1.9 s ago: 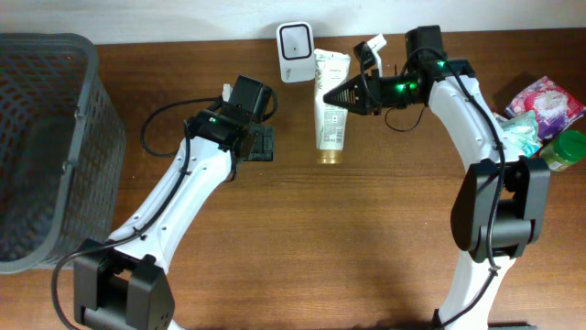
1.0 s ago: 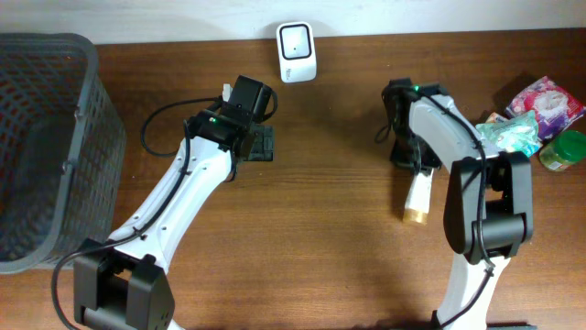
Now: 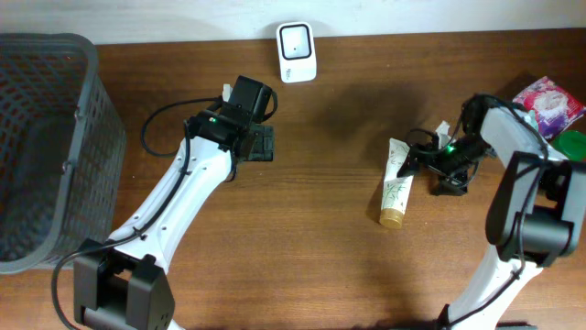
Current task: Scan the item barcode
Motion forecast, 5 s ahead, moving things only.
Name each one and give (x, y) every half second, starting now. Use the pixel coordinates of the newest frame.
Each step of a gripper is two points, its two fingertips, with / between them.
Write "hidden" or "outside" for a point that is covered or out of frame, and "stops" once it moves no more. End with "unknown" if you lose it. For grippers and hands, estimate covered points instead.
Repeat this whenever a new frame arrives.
white tube with gold cap: (397, 182) (385, 181) (358, 160) (335, 108) (311, 57) (297, 22) (294, 12) (292, 5) (316, 12) (379, 18) (285, 44)
robot's right gripper: (400, 176)/(430, 192) (383, 177)/(394, 184) (373, 157)/(373, 158) (320, 39)/(320, 39) (311, 19)/(311, 19) (302, 32)/(302, 33) (295, 18)/(295, 19) (307, 10)/(307, 11) outside (399, 2)/(399, 2) (282, 29)/(283, 30)

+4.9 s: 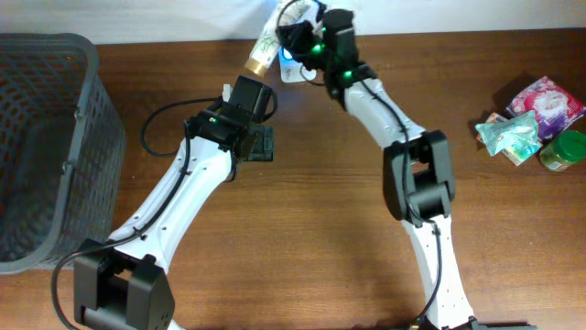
white tube with gold cap: (276, 33) (323, 87) (335, 112) (337, 113) (421, 120) (464, 123) stops
robot's right gripper: (278, 30)/(279, 31) outside (346, 74)/(365, 77) (336, 114)/(336, 114) (456, 116)/(470, 119) (504, 63)/(560, 85) (434, 200)/(489, 209) (433, 217)/(486, 227) (422, 223)/(472, 221) (411, 208)/(459, 200) (403, 203)/(449, 195)

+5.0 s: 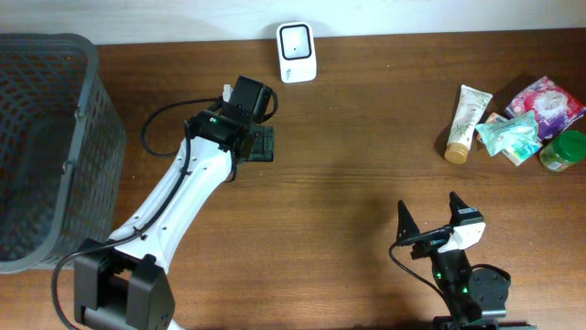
robot's left gripper: (212, 145)/(258, 146) (212, 145)/(258, 146) (212, 145)/(258, 146) (220, 157)/(265, 157) (177, 209)/(224, 205) (179, 216)/(223, 219) (155, 209)/(203, 209) (148, 211)/(197, 208) stops

